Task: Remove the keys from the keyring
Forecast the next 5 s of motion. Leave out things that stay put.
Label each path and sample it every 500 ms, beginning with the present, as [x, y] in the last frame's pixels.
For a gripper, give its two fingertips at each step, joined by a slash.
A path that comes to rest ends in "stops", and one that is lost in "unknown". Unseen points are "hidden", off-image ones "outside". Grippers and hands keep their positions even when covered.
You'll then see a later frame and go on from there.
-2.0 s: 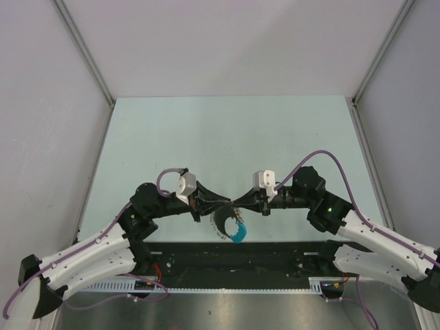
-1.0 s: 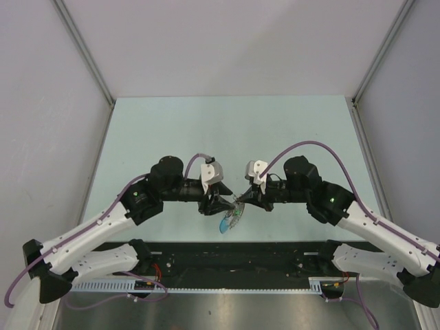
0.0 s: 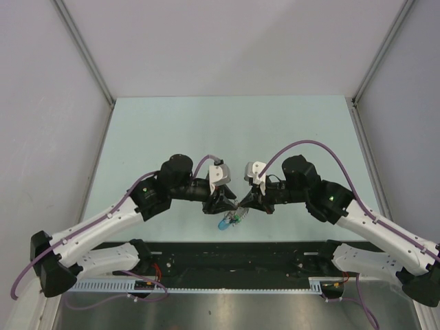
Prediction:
robot's left gripper: [236, 199]/[237, 207] [238, 201]/[238, 206] [239, 202]/[239, 208] [240, 207]/[240, 207] [239, 203]/[239, 203] [238, 203]/[238, 203] [237, 205]/[237, 205] [236, 204]/[236, 204] [233, 198]/[233, 198] [233, 193]/[233, 193] [231, 188]/[231, 188]
robot's right gripper: [240, 204]/[240, 204] [241, 205]/[241, 205] [240, 207]/[240, 207] [240, 206]/[240, 206] [241, 201]/[241, 201] [246, 204]/[247, 193] [240, 201]/[240, 196] [238, 205]/[238, 205] [238, 199]/[238, 199] [234, 197]/[234, 197] [232, 194]/[232, 194]

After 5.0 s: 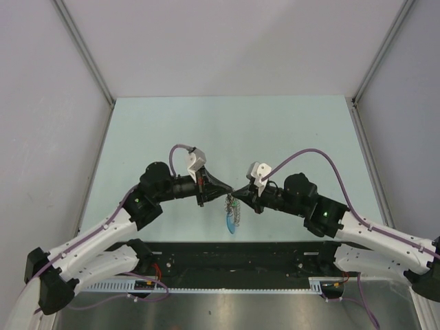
metal keyring holder with blue handle: [232, 212] [232, 217] [231, 220] [230, 220] [231, 220] [229, 211] [238, 208] [241, 210] [240, 215] [236, 217] [234, 219]
robot's left gripper: [231, 188]/[231, 188] [230, 193]/[230, 193] [231, 196]/[231, 196] [230, 196]/[230, 196] [230, 195]/[230, 195] [228, 189]/[229, 195] [231, 183]/[232, 194] [234, 188]/[234, 199] [240, 190]/[239, 199] [241, 196]/[241, 201] [241, 201]/[241, 203]
robot's right gripper: [233, 193]/[233, 193] [232, 201]/[234, 192] [231, 202]/[231, 196] [228, 201]/[228, 196] [227, 199]/[227, 198] [232, 196]/[232, 196] [242, 192]/[242, 192] [244, 195]/[244, 195] [244, 201]/[244, 201] stops

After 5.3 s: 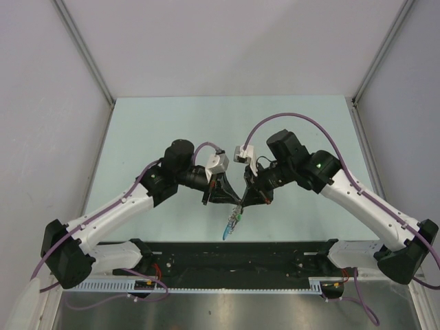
metal keyring holder with blue handle: [233, 220] [238, 216] [237, 210] [237, 205] [235, 205] [233, 198] [234, 199] [234, 203] [234, 200] [232, 203] [231, 207]
robot's left gripper: [241, 203]/[241, 203] [241, 198]/[241, 198] [241, 190]/[241, 190] [238, 183]/[238, 183] [238, 183]/[238, 183] [237, 178]/[237, 178] [237, 179]/[237, 179] [237, 179]/[237, 179] [236, 178]/[236, 178] [236, 182]/[236, 182] [236, 185]/[236, 185]
robot's right gripper: [242, 204]/[242, 204] [243, 203]/[243, 198] [249, 197]/[251, 190] [245, 190]/[247, 182] [239, 185]/[239, 185] [237, 183]/[238, 182] [239, 183]/[239, 183] [237, 187]/[237, 185] [238, 189]/[240, 183] [244, 186]/[245, 181] [240, 194]/[241, 188]

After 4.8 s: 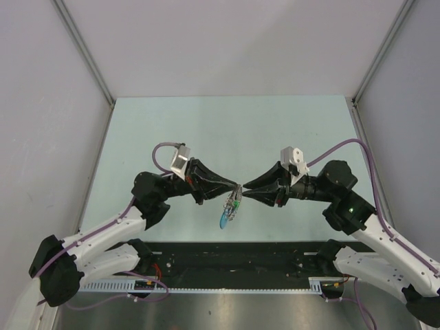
metal keyring holder with blue handle: [231, 206] [231, 208] [229, 204] [229, 202] [231, 200] [228, 195] [245, 198] [249, 214] [241, 213] [232, 211] [240, 219]
robot's left gripper: [236, 185]/[236, 185] [236, 185]/[236, 185] [236, 183]/[236, 183] [235, 181]/[235, 181] [235, 180]/[235, 180] [235, 181]/[235, 181] [229, 172]/[231, 183] [238, 182]/[238, 193] [242, 193]/[240, 201] [242, 196]/[242, 200] [242, 199]/[242, 199]
robot's right gripper: [242, 192]/[243, 186] [237, 194]/[237, 189] [235, 192]/[236, 187] [235, 190]/[236, 185] [233, 187]/[234, 183] [233, 184]/[233, 184] [249, 190]/[249, 190] [250, 198]/[250, 198] [246, 200]/[246, 200] [243, 200]/[243, 200] [242, 200]/[242, 200]

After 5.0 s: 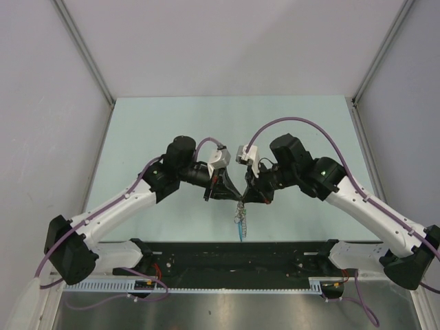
metal keyring holder with blue handle: [241, 219] [238, 207] [236, 201] [232, 193] [230, 193] [230, 195] [231, 193] [233, 192] [233, 193] [227, 190] [222, 186]
robot's left gripper: [242, 199]/[242, 199] [243, 192]/[243, 192] [239, 184]/[239, 184] [233, 173]/[233, 173] [232, 171]/[232, 171] [232, 172]/[232, 172] [232, 173]/[232, 173] [232, 173]/[232, 173] [233, 174]/[233, 174] [228, 166]/[228, 166] [224, 163]/[224, 163]
robot's right gripper: [242, 200]/[242, 199] [248, 195]/[252, 184] [251, 191]/[256, 179] [244, 190]/[248, 178] [244, 180]/[249, 167] [240, 177]/[244, 166] [237, 173]/[240, 167] [236, 175]/[239, 169] [237, 175]/[237, 175] [231, 172]/[231, 172] [230, 170]/[230, 170]

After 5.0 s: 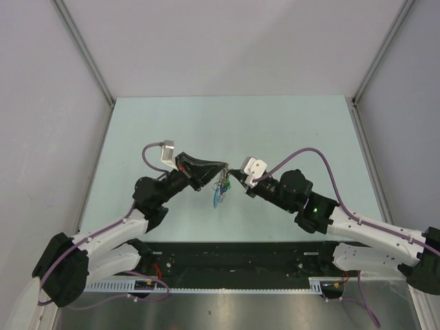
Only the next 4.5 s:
metal keyring holder with blue handle: [221, 186] [213, 184] [197, 154] [177, 157] [170, 158] [168, 163] [164, 175] [163, 179] stops
small key with black head: [229, 173] [260, 152] [285, 142] [297, 152] [301, 155] hidden hidden hidden [301, 155] [301, 155]
robot's left gripper: [224, 163]/[224, 163] [216, 163]/[216, 163] [186, 137]/[186, 137] [175, 141]/[175, 141] [170, 140]/[170, 140] [171, 147]/[171, 147] [172, 177]/[173, 177] [171, 153]/[189, 152] [185, 161]/[197, 173] [188, 160]/[199, 172]
robot's right gripper: [230, 170]/[230, 170] [261, 148]/[261, 148] [291, 135]/[291, 135] [306, 144]/[307, 144] [283, 125]/[304, 131] [264, 157]/[285, 156] [263, 162]/[283, 161] [271, 161]/[291, 163] [280, 162]/[301, 162] [278, 167]/[299, 168]

